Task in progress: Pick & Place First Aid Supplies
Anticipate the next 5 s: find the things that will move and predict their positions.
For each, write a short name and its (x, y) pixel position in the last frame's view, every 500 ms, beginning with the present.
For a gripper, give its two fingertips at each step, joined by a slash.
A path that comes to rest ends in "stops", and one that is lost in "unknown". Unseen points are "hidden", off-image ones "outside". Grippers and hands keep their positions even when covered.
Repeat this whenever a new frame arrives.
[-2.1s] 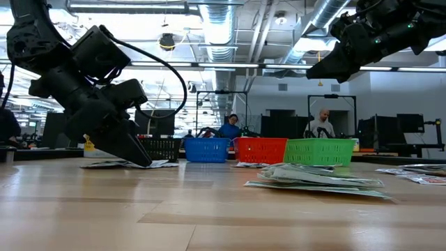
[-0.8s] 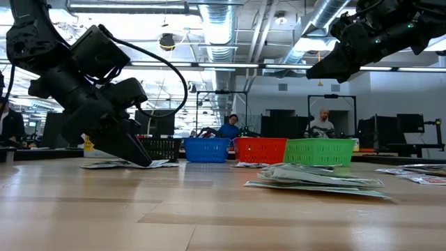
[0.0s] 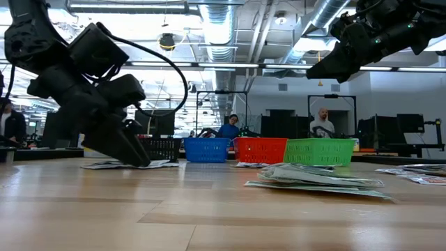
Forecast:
small first aid sachet: (144, 165) (141, 167) (139, 167) (139, 167) (160, 146) (160, 135) hidden hidden hidden hidden hidden
flat printed packet: (103, 166) (101, 166) (92, 167) (87, 168) stops
robot's left gripper: (146, 165)/(138, 165) (137, 169)/(125, 172) (126, 177)/(118, 180) (134, 169)/(134, 169) (167, 141)/(166, 141) (173, 121)/(173, 121) (168, 120)/(170, 123) (174, 119)/(178, 122) (176, 129)/(172, 131) (158, 154)/(154, 156) (148, 162)/(143, 165)
robot's right gripper: (307, 74)/(307, 77) (307, 74)/(307, 77) (307, 74)/(307, 77) (307, 74)/(307, 77) (307, 73)/(306, 76) (306, 73)/(306, 75) (306, 72)/(306, 75) (306, 72)/(306, 75) (305, 76)/(304, 78) (291, 99)/(291, 101) (291, 100)/(291, 101)

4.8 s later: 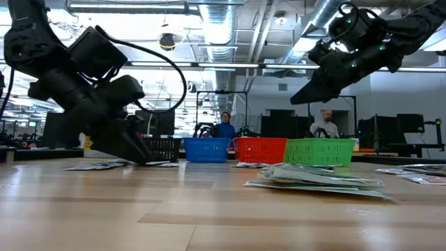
robot's left gripper: (150, 161)/(145, 163) (148, 162)/(144, 165) (147, 154)/(143, 158) (145, 163)/(140, 168) (147, 166)/(143, 170) (146, 167)/(146, 167) (162, 149)/(162, 149) (150, 161)/(149, 164) (148, 165)/(147, 166) (148, 165)/(148, 165) (151, 161)/(150, 164)
robot's right gripper: (291, 101)/(291, 102) (295, 88)/(292, 92) (303, 78)/(297, 83) stops

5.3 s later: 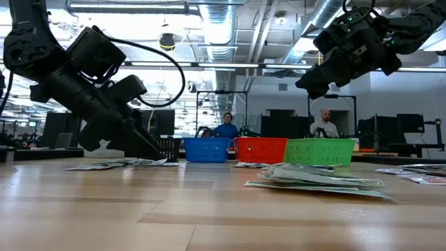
white printed sachet: (149, 162) (149, 162) (149, 162) (149, 162) (162, 163) (174, 163) (174, 163) (172, 164) (171, 164) (162, 164) (160, 164)
white square sachet: (162, 164) (162, 164) (162, 164) (162, 164) (175, 164) (187, 164) (187, 164) (187, 164) (187, 164) (182, 165) (180, 165)
black plastic basket: (157, 149) (157, 149) (157, 149) (157, 149) (161, 145) (164, 142) (166, 140) (165, 147) stops
robot's left gripper: (160, 150)/(157, 155) (161, 150)/(159, 154) (162, 150)/(159, 154) (162, 150)/(159, 155) (160, 162)/(157, 168) (172, 168)/(171, 173) (172, 169)/(170, 173) (171, 169)/(170, 173) (171, 171)/(170, 173) (171, 165)/(171, 166) (173, 118)/(173, 118)

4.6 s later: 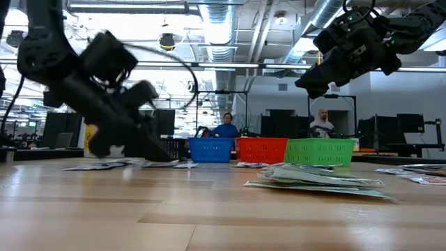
white printed sachet: (160, 164) (160, 164) (162, 164) (164, 163) (164, 163) (161, 164) (151, 165) (147, 166) stops
robot's left gripper: (170, 157)/(170, 157) (174, 115)/(173, 116) (151, 158)/(149, 161) (150, 166)/(149, 169) (146, 174)/(146, 174) (140, 173)/(139, 173) (148, 124)/(147, 123) (140, 146)/(134, 145) (130, 165)/(120, 168) (133, 165)/(125, 169) (130, 179)/(128, 179)

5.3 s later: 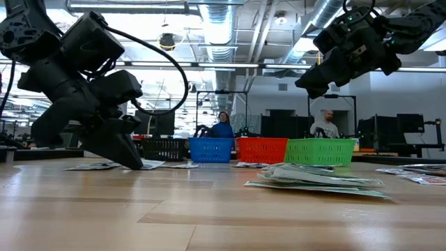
white printed sachet: (144, 165) (149, 166) (150, 166) (151, 166) (154, 166) (157, 164) (160, 138) (164, 116) hidden hidden hidden
robot's left gripper: (133, 176)/(132, 176) (153, 136)/(152, 136) (156, 135)/(150, 137) (148, 160)/(139, 164) (145, 177)/(136, 182) (140, 179)/(139, 179) (154, 144)/(154, 144) (167, 115)/(167, 115) (173, 104)/(173, 104) (173, 108)/(175, 108) (171, 109)/(176, 108)

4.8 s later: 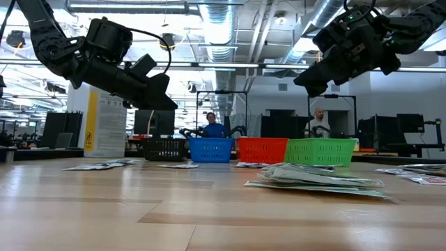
white square sachet: (179, 166) (179, 166) (179, 166) (179, 166) (179, 166) (179, 166) (180, 165) (178, 165) (181, 154) (186, 127) (169, 109)
robot's left gripper: (172, 109)/(176, 108) (175, 108)/(179, 108) (188, 98)/(186, 98) (185, 126)/(183, 127) (186, 158)/(181, 160) (181, 165)/(175, 170) (174, 174)/(170, 177) (170, 177)/(169, 178) (176, 157)/(176, 157) (191, 113)/(191, 113) (176, 101)/(176, 101)

